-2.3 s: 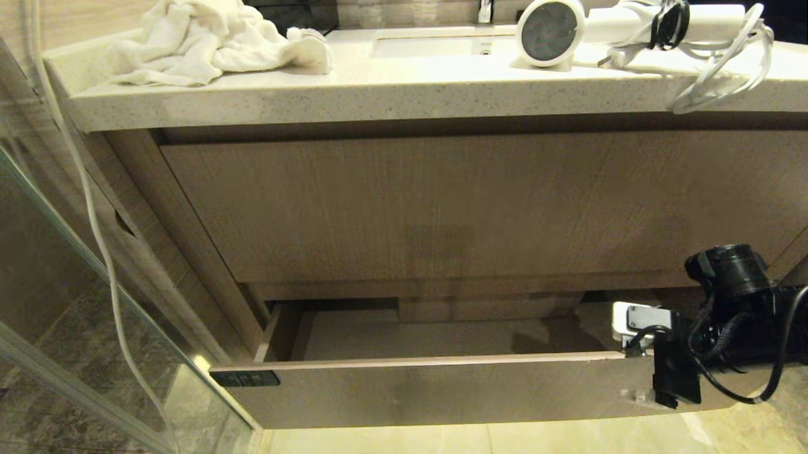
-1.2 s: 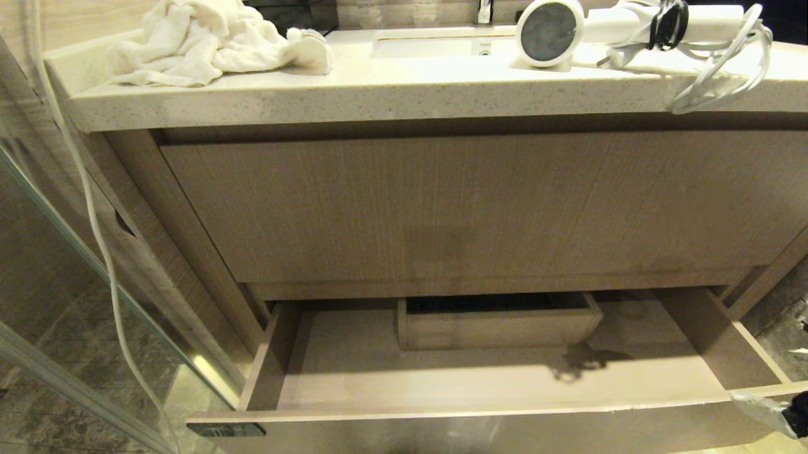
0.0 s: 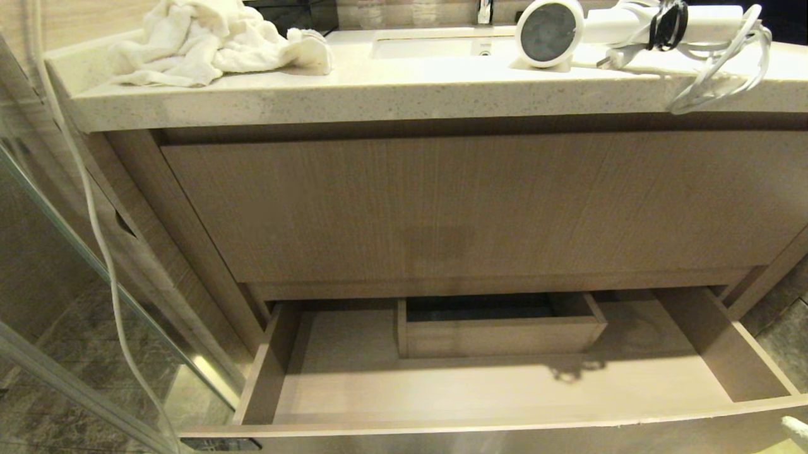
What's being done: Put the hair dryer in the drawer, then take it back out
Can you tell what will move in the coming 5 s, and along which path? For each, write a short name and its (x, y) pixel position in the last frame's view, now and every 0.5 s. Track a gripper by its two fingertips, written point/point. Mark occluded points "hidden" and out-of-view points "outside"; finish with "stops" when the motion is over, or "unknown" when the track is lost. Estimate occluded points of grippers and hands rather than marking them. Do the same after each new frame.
robot's right gripper: (774, 413)/outside (775, 418)/outside (793, 418)/outside outside outside outside outside stops

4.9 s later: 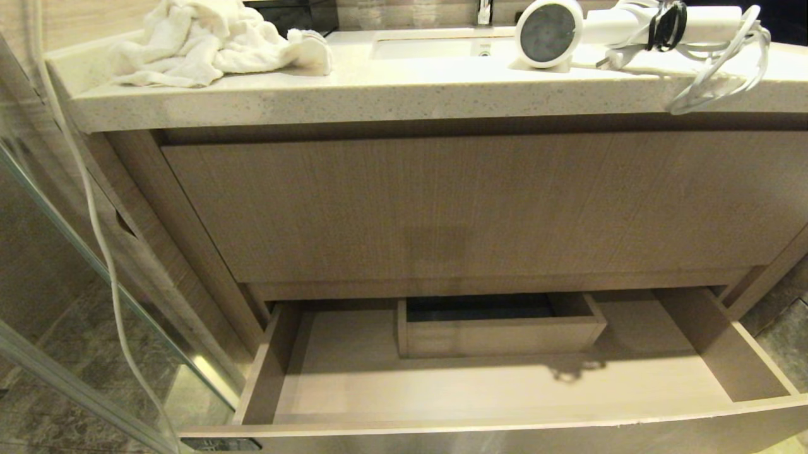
wooden vanity drawer: (505, 381) (505, 381) (505, 381) (505, 381) (505, 381) (505, 381) (505, 381) (505, 381) (505, 383) (503, 392) (502, 401)
white hair dryer: (629, 37) (629, 37) (629, 37) (629, 37) (629, 37) (629, 37) (629, 37) (628, 38) (618, 57) (592, 113) (576, 165)

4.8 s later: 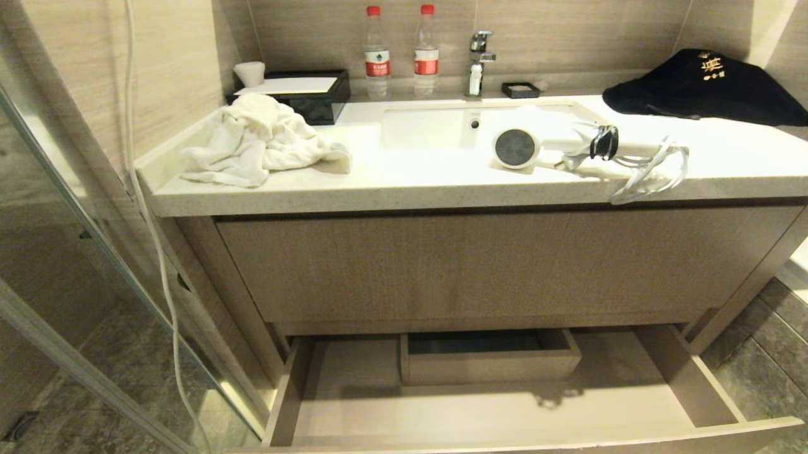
wooden vanity drawer: (502, 397) (501, 407) (494, 419) (490, 426) stops
white hair dryer: (577, 148) (575, 191) (562, 231) (553, 259) (550, 264) (548, 268) stops

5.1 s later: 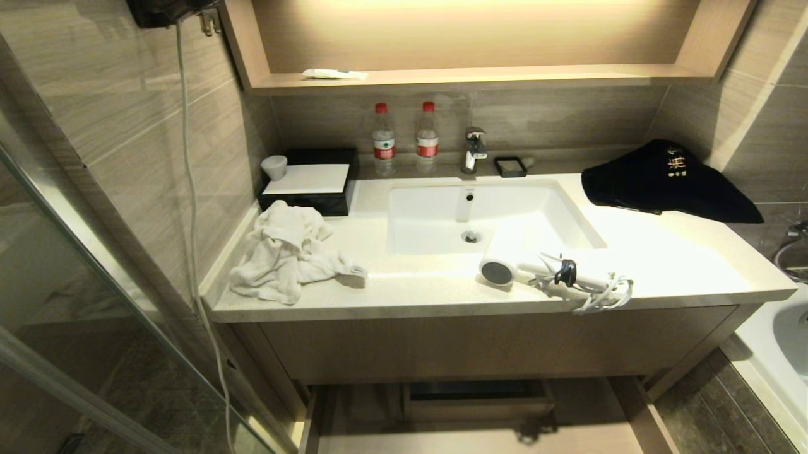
wooden vanity drawer: (487, 431) (487, 431) (487, 431) (488, 439) (488, 446) (487, 451) hidden hidden hidden hidden hidden
white hair dryer: (547, 271) (547, 271) (547, 271) (556, 289) (567, 311) (580, 338) (587, 349) stops
robot's right gripper: outside outside outside outside outside outside outside outside (751, 337)/(764, 325) (672, 365)/(685, 322) (681, 421)/(678, 364)

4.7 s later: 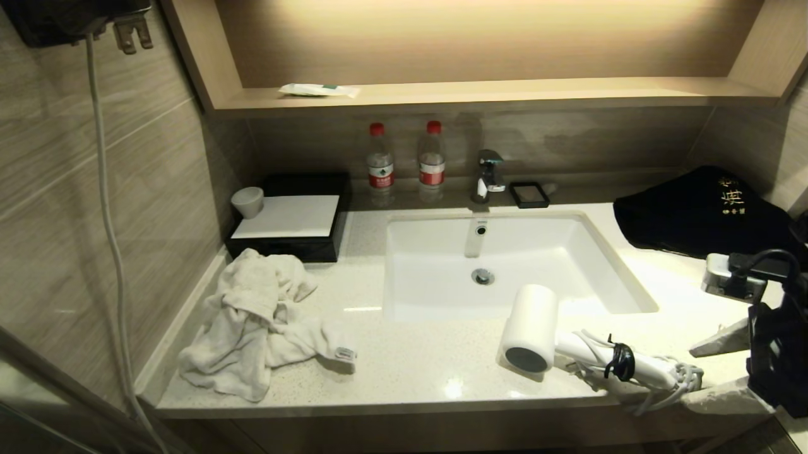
white hair dryer: (587, 349) (587, 349) (587, 349) (587, 349) (588, 349) (590, 349) (589, 349) (589, 347) (591, 336) (614, 335) (640, 335)
robot's right gripper: (677, 398)/(681, 346) (679, 423)/(676, 364) (638, 368)/(639, 312) (606, 353)/(610, 299) (612, 370)/(609, 313) (629, 390)/(614, 328) (621, 391)/(608, 331) (600, 383)/(594, 327) (596, 372)/(594, 338) (605, 360)/(607, 334) (629, 361)/(638, 337)

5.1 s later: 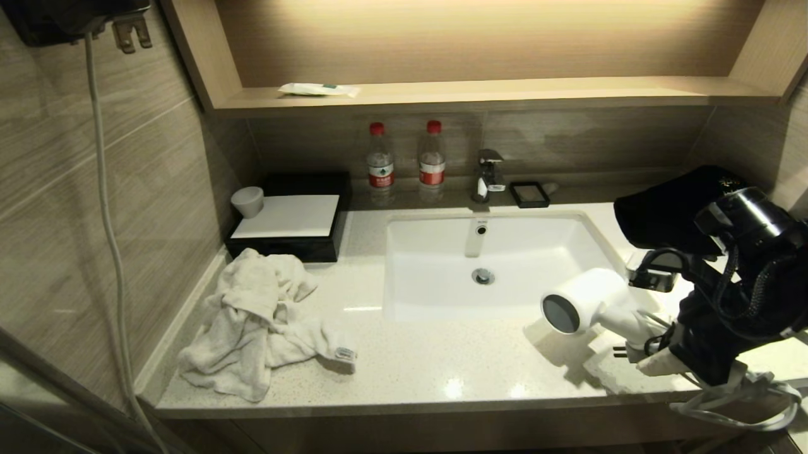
wooden vanity drawer: hidden hidden hidden hidden (487, 448) (488, 437) (491, 426) (493, 419) (498, 409) (501, 400) (503, 391)
white hair dryer: (644, 335) (677, 338) (709, 340) (740, 342) (739, 348) (740, 363) (739, 374) (736, 384) (727, 382) (720, 379) (715, 377)
robot's right gripper: (634, 362)/(643, 337) (680, 366)/(696, 341) (717, 373)/(741, 350) (731, 387)/(756, 364) (732, 394)/(757, 370) (737, 416)/(762, 391) (735, 418)/(761, 393) (735, 438)/(760, 413) (727, 439)/(751, 414) (717, 432)/(742, 409) (715, 431)/(740, 410)

